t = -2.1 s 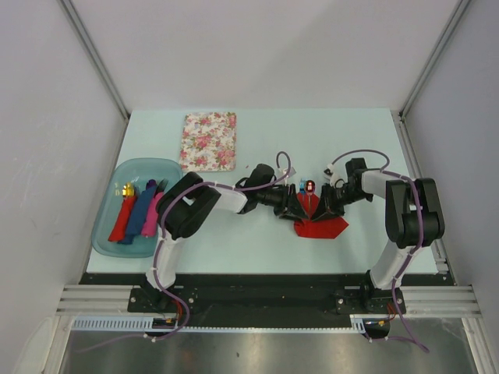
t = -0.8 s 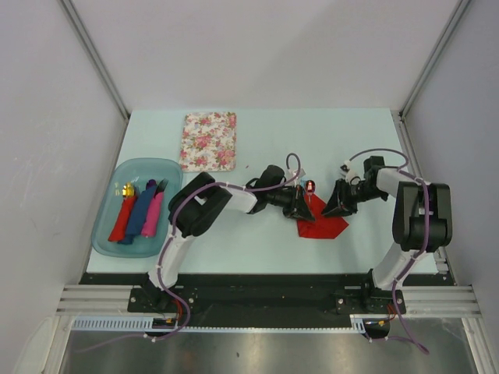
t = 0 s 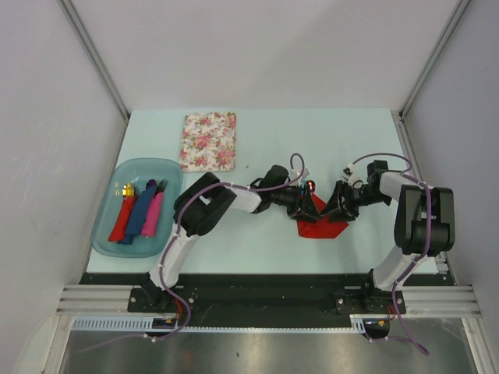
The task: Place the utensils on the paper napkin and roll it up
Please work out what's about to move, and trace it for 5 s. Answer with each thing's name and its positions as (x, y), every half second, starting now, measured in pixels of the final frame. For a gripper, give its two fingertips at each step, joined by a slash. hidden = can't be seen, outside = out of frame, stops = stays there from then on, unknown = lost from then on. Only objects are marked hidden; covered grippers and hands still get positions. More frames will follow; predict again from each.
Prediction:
robot's left gripper: (316, 221)/(322, 219) (316, 220)/(322, 218) (316, 220)/(321, 218) (317, 219)/(322, 217) (317, 219)/(322, 217) (318, 219)/(322, 217) (303, 199)/(305, 198) (309, 226)/(311, 226) (306, 233)/(307, 233) (308, 227)/(311, 227) (313, 234)/(315, 234)

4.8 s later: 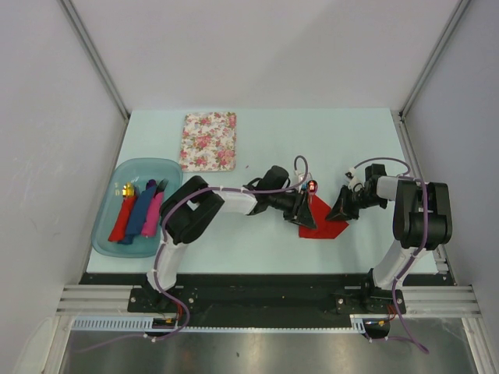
robot's right gripper: (326, 219)/(326, 219) (326, 211)/(329, 213) (313, 205)/(314, 205) (310, 211)/(310, 211) (311, 211)/(311, 211) (311, 211)/(311, 211) (315, 210)/(317, 210) (315, 210)/(316, 210) (315, 216)/(315, 216) stops

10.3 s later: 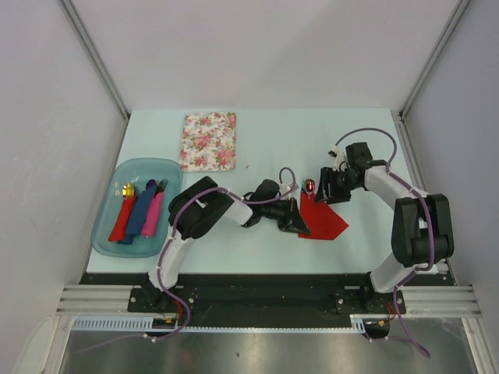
red paper napkin: (320, 219) (319, 219) (318, 218) (317, 218) (319, 219) (319, 219) (320, 219) (319, 219) (314, 217) (310, 217) (315, 218)
robot's right gripper: (316, 202)/(326, 203) (333, 211)/(351, 218) (327, 217)/(339, 225) (326, 211)/(331, 215) (327, 214)/(340, 222) (327, 217)/(339, 227) (323, 215)/(336, 229) (328, 221)/(335, 228) (326, 219)/(326, 219) (310, 215)/(310, 215) (317, 212)/(331, 218)

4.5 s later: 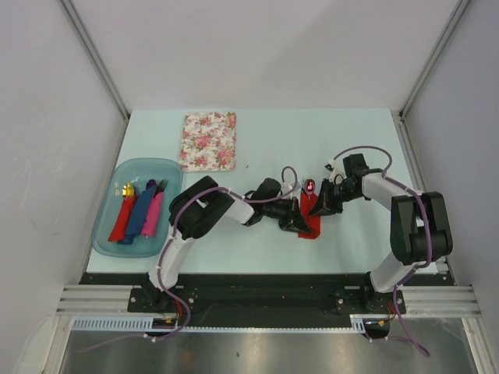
robot's left gripper: (311, 233)/(311, 233) (311, 233)/(311, 233) (311, 233)/(311, 233) (311, 233)/(311, 233) (311, 233)/(311, 233) (311, 232)/(311, 232) (309, 232)/(309, 232) (305, 212)/(305, 212) (310, 207)/(310, 207) stops
robot's right gripper: (310, 215)/(310, 215) (317, 212)/(331, 218) (328, 219)/(338, 225) (320, 219)/(320, 219) (308, 219)/(308, 219) (310, 222)/(310, 222) (311, 222)/(311, 222) (310, 222)/(310, 222) (310, 222)/(310, 222) (311, 221)/(311, 221) (303, 216)/(303, 216)

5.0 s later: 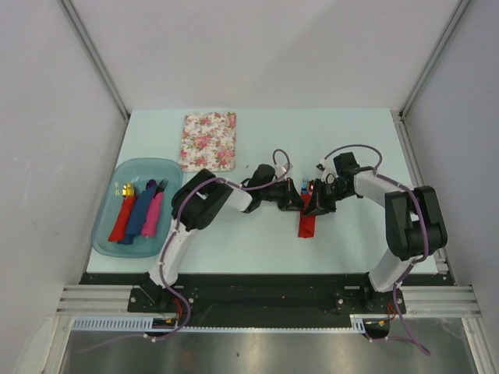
robot's left gripper: (309, 208)/(309, 208) (309, 208)/(309, 208) (302, 200)/(303, 199) (294, 205)/(299, 203) (298, 211)/(304, 210) (300, 213)/(300, 213) (299, 213)/(299, 213) (296, 213)/(297, 213) (298, 201)/(301, 201) (300, 230)/(300, 230) (298, 233)/(298, 233)
robot's right gripper: (303, 216)/(303, 216) (298, 221)/(298, 221) (298, 222)/(298, 222) (297, 223)/(298, 223) (297, 224)/(298, 224) (297, 222)/(301, 223) (308, 209)/(308, 209) (306, 220)/(306, 220) (305, 221)/(305, 221) (305, 220)/(305, 220) (303, 211)/(304, 211)

